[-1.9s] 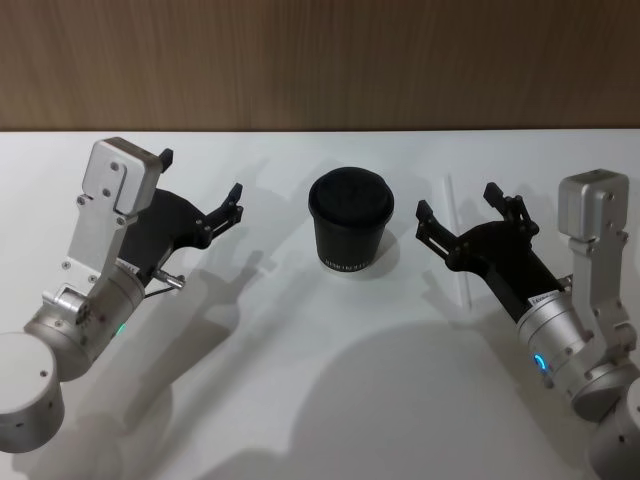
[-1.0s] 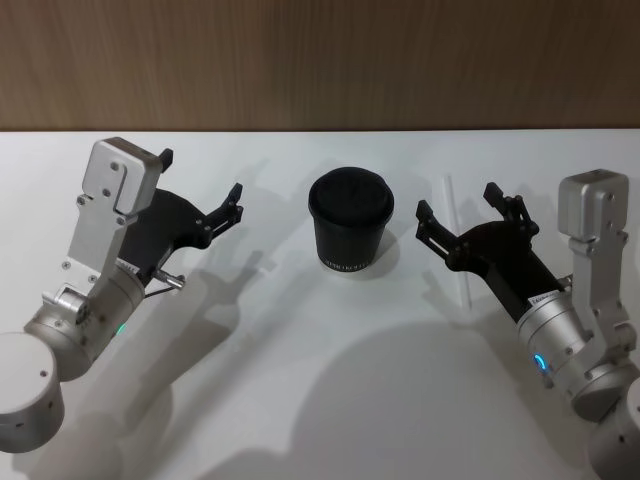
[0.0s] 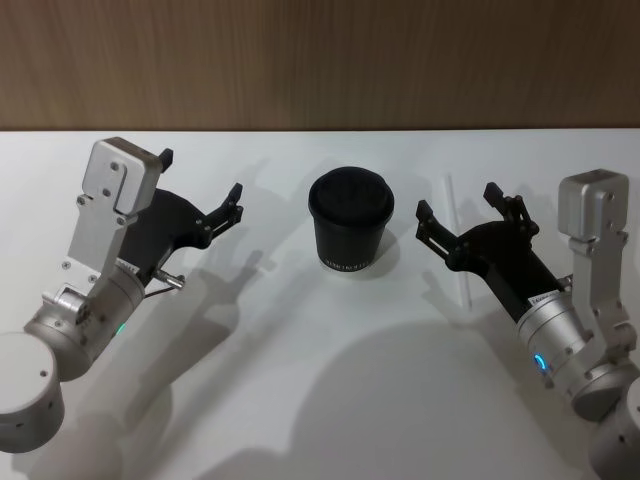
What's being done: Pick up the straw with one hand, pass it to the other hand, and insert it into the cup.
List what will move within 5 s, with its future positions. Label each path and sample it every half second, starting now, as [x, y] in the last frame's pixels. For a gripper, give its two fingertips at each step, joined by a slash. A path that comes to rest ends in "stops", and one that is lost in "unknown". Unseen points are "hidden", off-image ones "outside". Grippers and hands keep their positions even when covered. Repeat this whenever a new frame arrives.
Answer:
robot's right gripper: [424, 203]/[490, 184] [431, 202]/[498, 185] [459, 213]/[527, 197] [459, 227]/[525, 213] [450, 242]/[513, 228] [445, 255]/[507, 242] [444, 255]/[505, 242] [444, 255]/[505, 242] [437, 253]/[498, 241] [434, 253]/[494, 240] [430, 253]/[490, 240]

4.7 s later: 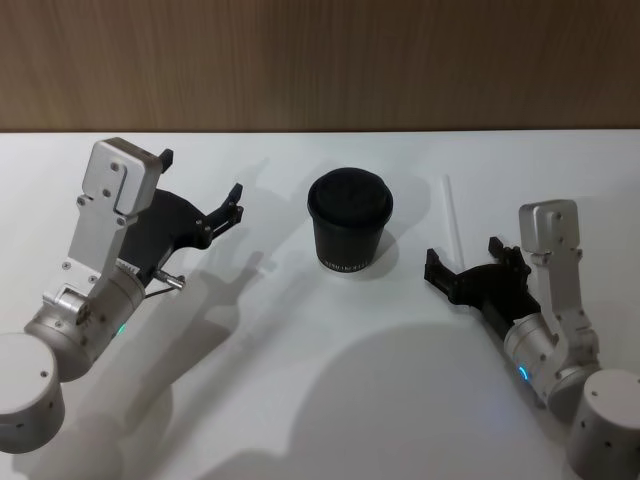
white straw: [456, 241] [456, 241] [456, 241] [454, 240] [450, 239] [452, 237] [466, 184] [481, 130] [495, 77] [482, 64] [450, 70]
robot's right gripper: [432, 253]/[493, 240] [429, 253]/[489, 241] [434, 252]/[479, 242] [449, 250]/[466, 247] [457, 251]/[459, 250] [459, 246]/[461, 245] [470, 217]/[472, 216] [493, 168]/[495, 167] [515, 109]/[517, 108] [505, 86]/[508, 85] [471, 95]/[473, 93]

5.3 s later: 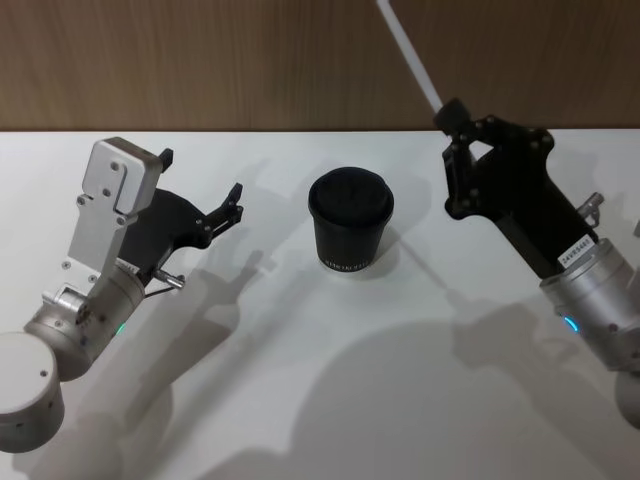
white straw: [423, 79] [405, 82] [388, 85] stops
robot's left gripper: [170, 153]/[236, 188] [170, 153]/[236, 188] [177, 150]/[243, 186] [205, 137]/[267, 174] [242, 113]/[299, 148] [283, 82]/[332, 121] [304, 62]/[353, 103] [335, 53]/[386, 91] [340, 40]/[393, 71] [329, 31]/[383, 57] [326, 30]/[380, 53]
robot's right gripper: [446, 104]/[449, 102] [423, 112]/[426, 110] [416, 115]/[418, 112] stops

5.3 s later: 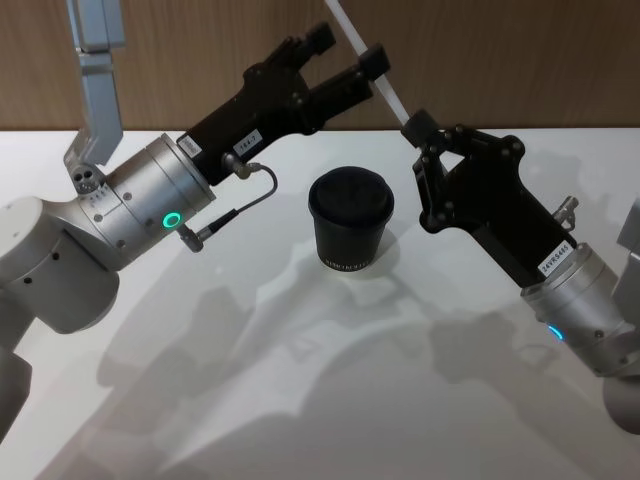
white straw: [385, 86] [385, 86] [385, 86] [383, 86] [380, 87] [373, 86] [365, 86] [359, 86] [349, 80] [351, 78] [346, 74]
robot's left gripper: [330, 30]/[382, 54] [339, 30]/[388, 53] [346, 34]/[384, 50] [356, 39]/[372, 46] [357, 44]/[364, 46] [356, 45]/[359, 46] [356, 46]/[358, 47] [350, 47]/[353, 48] [348, 41]/[350, 42] [353, 39]/[355, 41] [351, 33]/[353, 34]
robot's right gripper: [414, 115]/[416, 113] [414, 115]/[416, 113] [414, 115]/[416, 113] [414, 115]/[416, 113] [414, 115]/[416, 113] [407, 117]/[419, 107] [388, 126]/[431, 90] [374, 142]/[447, 80] stops

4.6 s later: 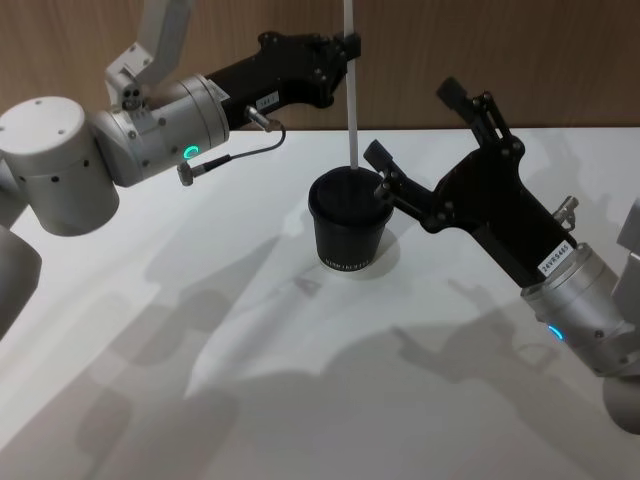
white straw: [351, 77] [344, 73] [338, 70] [336, 77] [334, 83] [334, 88] [337, 92] [338, 96] [338, 100] [335, 104] [332, 102]
robot's left gripper: [353, 39]/[356, 41] [348, 31]/[350, 33] [339, 30]/[341, 32] [336, 40]/[338, 41] [336, 45]/[338, 47] [338, 52]/[340, 54] [341, 55]/[343, 57] [345, 60]/[347, 62] [344, 66]/[346, 68] [339, 72]/[341, 74] [336, 69]/[338, 71]

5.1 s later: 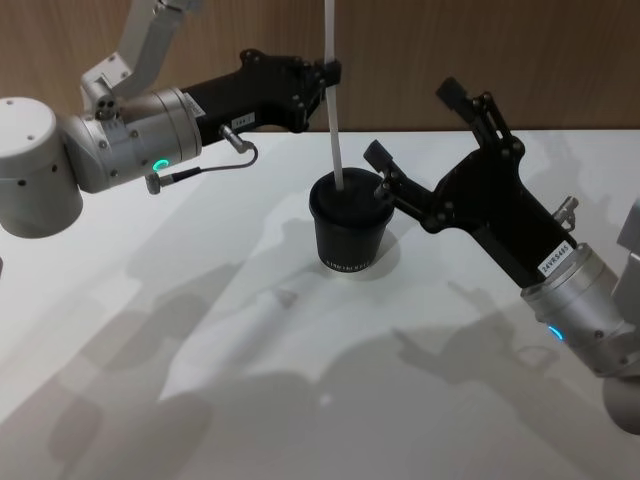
white straw: [331, 102] [328, 99] [331, 95] [332, 93] [329, 95] [329, 100] [329, 117] [324, 151] [321, 167] stops
robot's left gripper: [335, 68]/[336, 70] [330, 62]/[332, 64] [333, 57]/[335, 59] [335, 57]/[337, 58] [332, 59]/[334, 61] [333, 64]/[335, 66] [334, 69]/[338, 73] [329, 60]/[353, 84] [321, 62]/[365, 106] [322, 73]/[368, 121] [322, 70]/[369, 118]
robot's right gripper: [374, 142]/[447, 80] [374, 142]/[447, 80] [374, 142]/[447, 80] [374, 142]/[447, 80] [374, 142]/[447, 80] [374, 142]/[447, 80] [374, 142]/[447, 80] [374, 142]/[447, 80] [377, 125]/[453, 66] [399, 52]/[482, 14] [409, 32]/[489, 15]

